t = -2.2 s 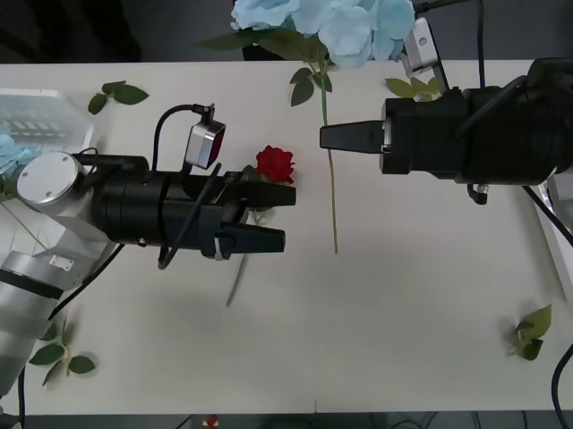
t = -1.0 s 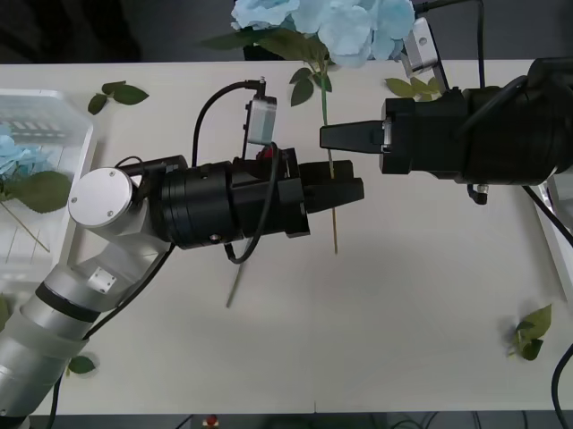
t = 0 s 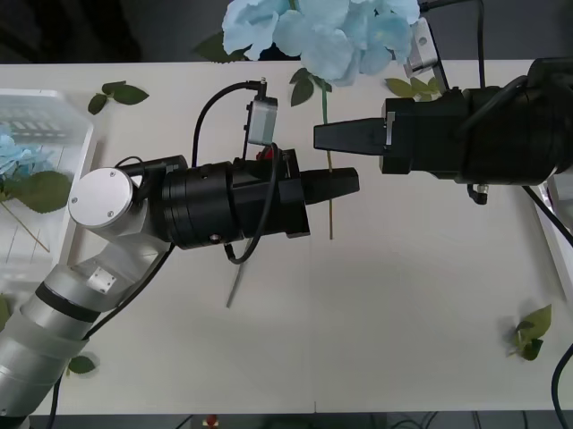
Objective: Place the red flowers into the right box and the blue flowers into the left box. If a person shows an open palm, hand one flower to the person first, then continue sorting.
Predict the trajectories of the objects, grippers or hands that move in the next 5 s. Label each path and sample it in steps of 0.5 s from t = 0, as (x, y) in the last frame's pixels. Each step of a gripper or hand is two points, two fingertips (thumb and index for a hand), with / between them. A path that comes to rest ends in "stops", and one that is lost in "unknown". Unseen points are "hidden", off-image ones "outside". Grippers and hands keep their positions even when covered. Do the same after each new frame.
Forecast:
blue flower: (323, 86) (291, 74) (185, 66) (31, 59) hidden hidden hidden hidden hidden hidden hidden
human hand: outside outside outside outside outside outside outside outside (260, 102)/(298, 136) (265, 123)/(301, 154) (269, 131)/(303, 161)
robot's left gripper: (357, 178)/(357, 178) (348, 171)/(348, 171) (227, 161)/(227, 160) (30, 137)/(30, 137) outside outside outside outside (76, 117)/(27, 124) (153, 121)/(108, 129) (219, 169)/(177, 167)
robot's right gripper: (314, 133)/(324, 134) (313, 132)/(324, 134) (351, 97)/(354, 104) (449, 156)/(447, 118) (485, 189)/(479, 135) (485, 200)/(483, 143) stops

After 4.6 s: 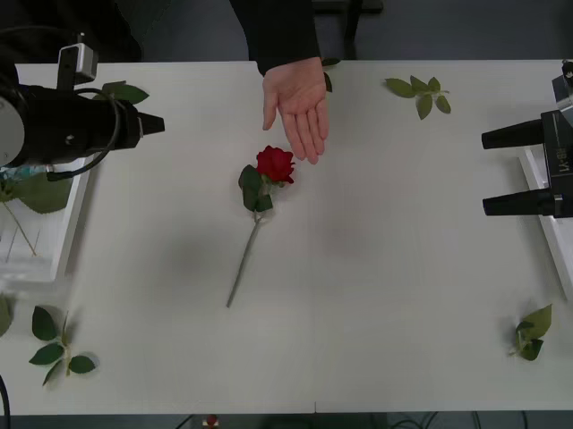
red rose: (261, 210) (261, 210) (261, 210) (260, 210) (259, 208) (257, 206) (226, 189) (175, 134) (238, 55) (303, 49) (362, 78)
human hand: (266, 129)/(302, 159) (270, 132)/(304, 161) (276, 134)/(309, 162) (279, 135)/(311, 162) (282, 135)/(315, 162) (285, 134)/(318, 161) (287, 135)/(318, 161) (284, 136)/(315, 162) (282, 134)/(312, 160) (280, 133)/(308, 159) (277, 133)/(302, 160)
robot's left gripper: (157, 123)/(112, 131) (234, 180)/(193, 176) (262, 213)/(223, 201) (285, 220)/(247, 201) (288, 220)/(255, 201) (271, 209)/(269, 208) (231, 204)/(231, 204) (181, 139)/(181, 139) (243, 44)/(243, 44) (319, 64)/(318, 63) (374, 63)/(374, 63)
robot's right gripper: (485, 200)/(483, 143) (485, 200)/(483, 143) (485, 200)/(483, 143) (485, 200)/(483, 143) (485, 200)/(483, 143) (485, 200)/(483, 143) (485, 200)/(483, 143) (485, 200)/(483, 143) (487, 212)/(486, 156) (491, 213)/(485, 164) (453, 213)/(438, 190)

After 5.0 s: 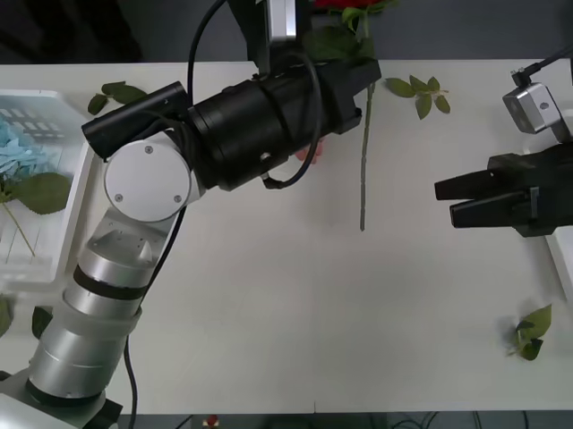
red rose: (366, 80) (366, 80) (363, 75) (360, 71) (359, 69) (363, 66) (371, 61) (375, 31) (349, 27) stops
human hand: (277, 133)/(302, 160) (276, 133)/(302, 161) (274, 133)/(300, 160) (271, 133)/(297, 160) (268, 133)/(295, 161) (267, 134)/(294, 161) (266, 136)/(294, 163) (270, 128)/(295, 154) (322, 13)/(331, 37) (346, 13)/(369, 22) (347, 15)/(369, 24)
robot's left gripper: (375, 63)/(375, 63) (376, 62)/(375, 62) (377, 60)/(376, 60) (367, 50)/(366, 50) (367, 49)/(366, 49) (373, 45)/(358, 48) (270, 126)/(246, 124) (170, 151)/(154, 141) (132, 154)/(118, 132) (141, 150)/(125, 130) (144, 147)/(128, 127)
robot's right gripper: (451, 212)/(435, 190) (383, 179)/(386, 162) (354, 184)/(359, 172) (356, 175)/(356, 175) (356, 174)/(356, 174) (355, 170)/(355, 169) (357, 166)/(357, 166) (356, 81)/(356, 81) (338, 74)/(339, 73) (338, 70)/(338, 70) (324, 85)/(350, 51)

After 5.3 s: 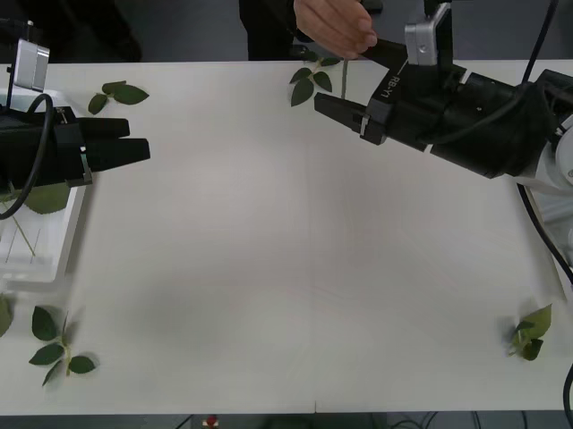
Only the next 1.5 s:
robot's right gripper: (317, 93)/(355, 43) (362, 129)/(387, 70) (476, 200)/(486, 137) (502, 231)/(503, 165)

